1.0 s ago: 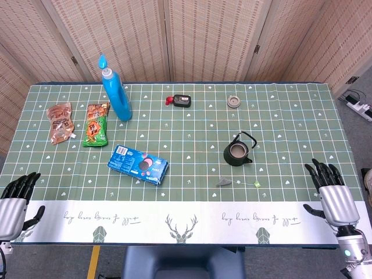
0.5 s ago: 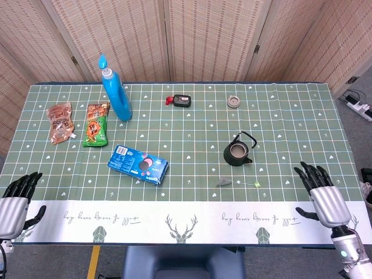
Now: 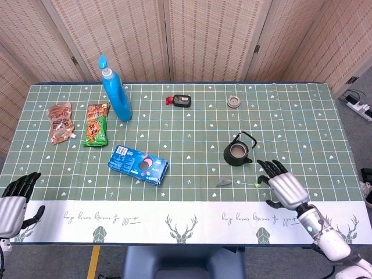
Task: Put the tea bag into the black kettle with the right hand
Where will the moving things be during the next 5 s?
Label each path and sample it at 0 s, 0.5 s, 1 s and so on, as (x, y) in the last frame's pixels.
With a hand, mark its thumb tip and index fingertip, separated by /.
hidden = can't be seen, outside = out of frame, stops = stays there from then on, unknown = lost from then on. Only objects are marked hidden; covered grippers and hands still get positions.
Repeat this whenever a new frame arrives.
tea bag with green tag: (224, 182) (224, 182) (224, 182) (224, 182) (224, 182) (224, 182) (224, 182) (224, 182) (224, 182) (234, 178) (247, 167)
right robot hand: (267, 202)/(259, 182) (261, 189)/(256, 179) (259, 190)/(252, 177) (258, 191)/(251, 178) (261, 191)/(254, 179) (260, 190)/(254, 180) (259, 190)/(255, 181) (259, 190)/(256, 183) (259, 186)/(257, 180) (254, 171)/(252, 164) (247, 152)/(246, 145)

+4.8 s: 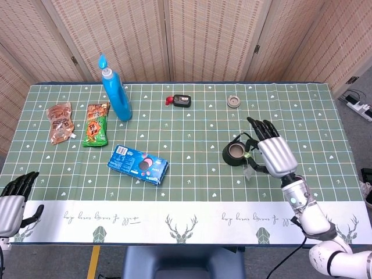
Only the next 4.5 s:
tea bag with green tag: (248, 173) (244, 158) (232, 150) (229, 148) (247, 146) (241, 147) (235, 150) stops
left robot hand: (42, 206)/(38, 173) (38, 203)/(33, 170) (36, 202)/(30, 169) (36, 202)/(31, 170) (36, 202)/(30, 170) (34, 202)/(29, 169) (35, 203)/(29, 170) (37, 203)/(32, 171) stops
right robot hand: (249, 159)/(247, 151) (246, 143)/(244, 135) (244, 131)/(243, 124) (245, 130)/(244, 122) (246, 130)/(245, 123) (245, 131)/(244, 124) (249, 141)/(248, 135) (256, 161)/(255, 155) (258, 173)/(255, 166) (267, 186)/(257, 161)

